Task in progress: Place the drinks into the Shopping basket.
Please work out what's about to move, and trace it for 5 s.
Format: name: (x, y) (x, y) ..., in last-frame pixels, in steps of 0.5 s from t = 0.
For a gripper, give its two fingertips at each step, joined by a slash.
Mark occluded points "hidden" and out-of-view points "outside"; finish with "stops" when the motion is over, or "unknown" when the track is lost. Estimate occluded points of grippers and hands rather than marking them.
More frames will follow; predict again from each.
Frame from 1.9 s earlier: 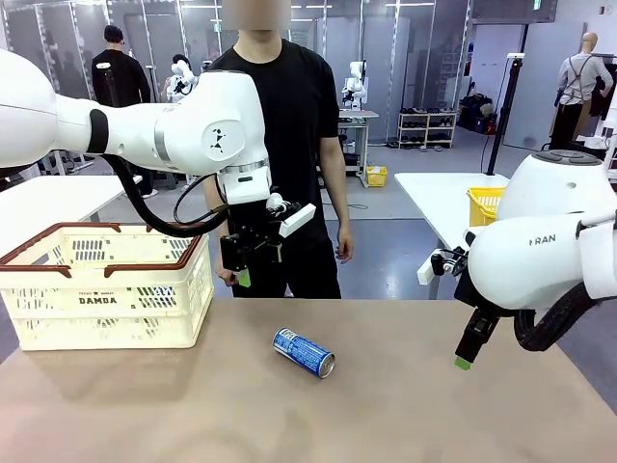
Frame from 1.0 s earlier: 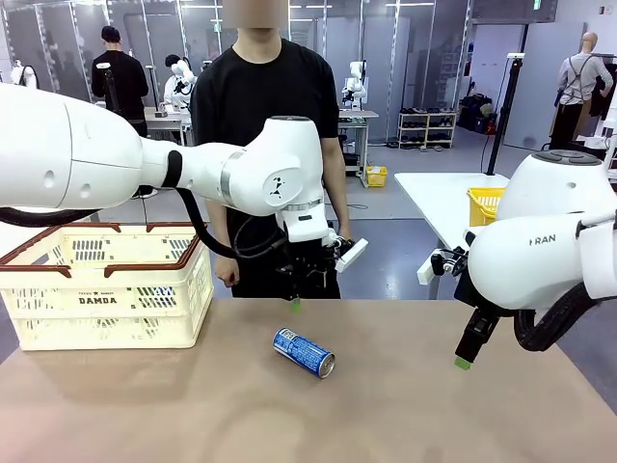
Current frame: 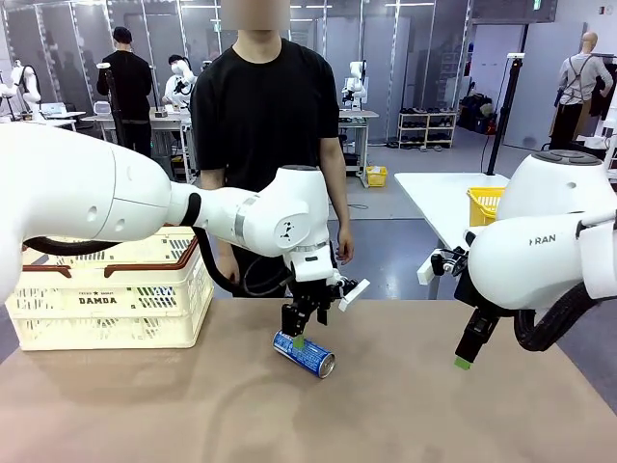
blue drink can: (304, 353) (304, 353) (304, 353) (306, 353) (308, 351) (309, 348) (306, 292) (303, 256) (300, 250) (290, 247) (237, 224)
robot's left gripper: (301, 342)/(324, 319) (297, 357)/(320, 335) (294, 362)/(317, 341) (299, 359)/(315, 345) (306, 355)/(309, 353) (301, 356)/(317, 344) (303, 307)/(320, 295) (292, 258)/(311, 247) (291, 258)/(310, 248) (286, 258)/(305, 248) (235, 234)/(250, 222)

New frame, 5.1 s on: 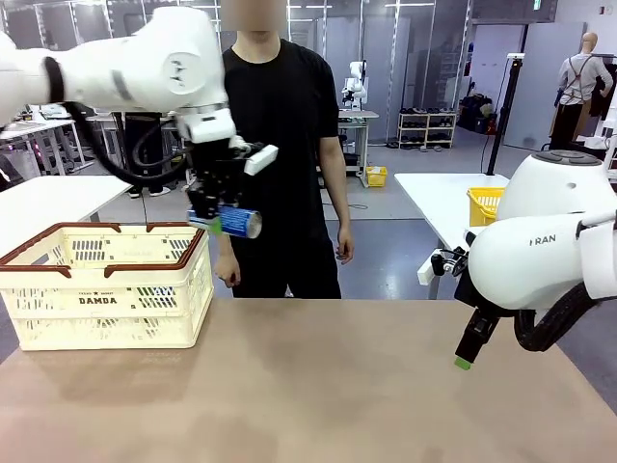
blue drink can: (225, 219) (138, 225) (125, 221) (134, 212) (139, 210) (139, 211) (142, 219) (149, 239) (156, 255) (157, 262) (157, 268)
robot's left gripper: (220, 231)/(235, 220) (141, 238)/(152, 225) (122, 236)/(130, 222) (135, 223)/(142, 210) (140, 222)/(147, 209) (139, 223)/(147, 210) (141, 229)/(149, 216) (147, 250)/(156, 238) (154, 266)/(162, 255) (155, 273)/(162, 262) (154, 279)/(160, 268)

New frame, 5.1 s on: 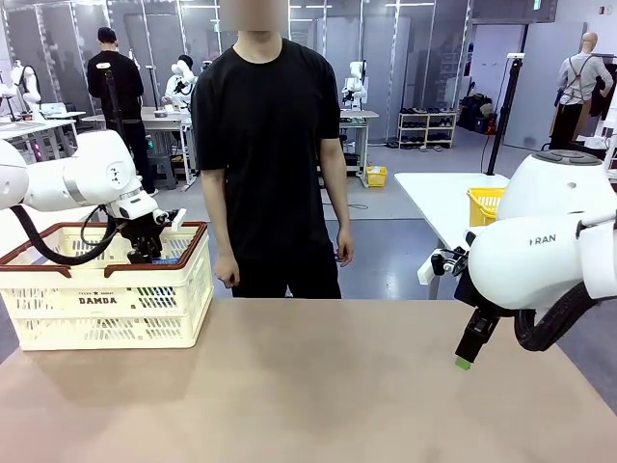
blue drink can: (157, 269) (157, 270) (157, 270) (157, 270) (157, 270) (146, 272) (144, 285) (144, 293) (142, 299) (141, 305) (135, 310)
robot's left gripper: (153, 280)/(160, 269) (152, 281)/(159, 270) (151, 282)/(158, 271) (151, 282)/(158, 271) (151, 282)/(158, 271) (140, 282)/(147, 271) (139, 293)/(147, 282) (140, 298)/(148, 287) (143, 306)/(151, 295) (141, 312)/(149, 301) (137, 311)/(151, 293)

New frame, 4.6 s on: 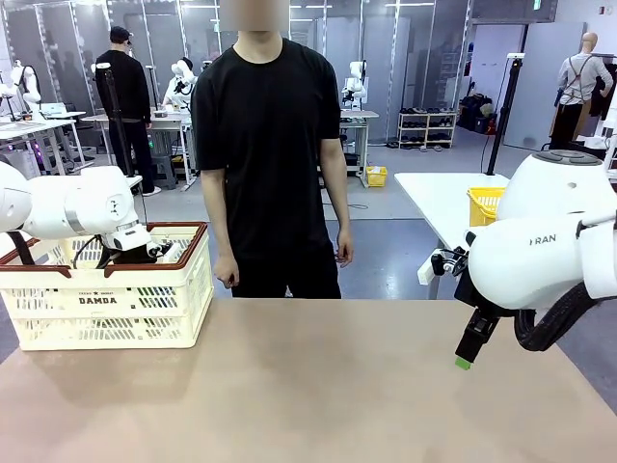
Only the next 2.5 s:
blue drink can: (141, 305) (134, 311) (127, 317) (121, 318) stops
robot's left gripper: (141, 312)/(150, 301) (137, 309)/(151, 291) (134, 298)/(148, 280) (122, 271)/(137, 252) (113, 256)/(128, 235) (112, 256)/(126, 236)

